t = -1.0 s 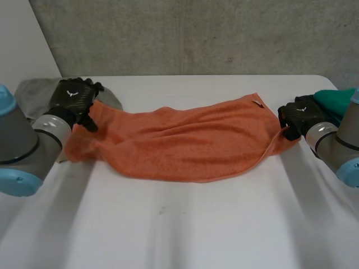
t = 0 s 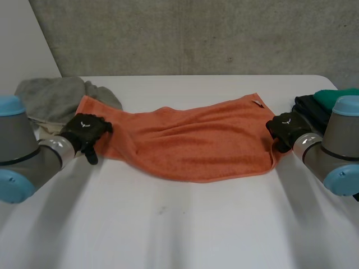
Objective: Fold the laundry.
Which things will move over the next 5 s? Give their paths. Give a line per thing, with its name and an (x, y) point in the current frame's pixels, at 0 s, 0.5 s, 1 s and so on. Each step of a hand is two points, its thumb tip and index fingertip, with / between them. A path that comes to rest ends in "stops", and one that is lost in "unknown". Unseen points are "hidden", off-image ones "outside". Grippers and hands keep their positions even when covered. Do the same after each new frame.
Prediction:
orange towel: (189, 140) (189, 140) (188, 140) (188, 140) (187, 145) (184, 157) (191, 102) (191, 56) (201, 153) (204, 162) (202, 152)
left robot hand: (94, 163)/(111, 131) (96, 166)/(113, 135) (97, 170)/(115, 140) (107, 160)/(120, 139) (92, 163)/(105, 148) (54, 173)/(72, 155) (72, 63)/(79, 50) (65, 54)/(70, 42) (75, 184)/(87, 170) (91, 161)/(102, 147) (105, 139)/(114, 125)
right robot hand: (279, 149)/(272, 136) (285, 151)/(277, 139) (291, 154)/(282, 142) (290, 161)/(282, 150) (304, 163)/(294, 153) (343, 159)/(330, 148) (323, 70)/(315, 56) (331, 46)/(326, 33) (348, 168)/(334, 157) (330, 158)/(319, 145) (306, 132)/(299, 121)

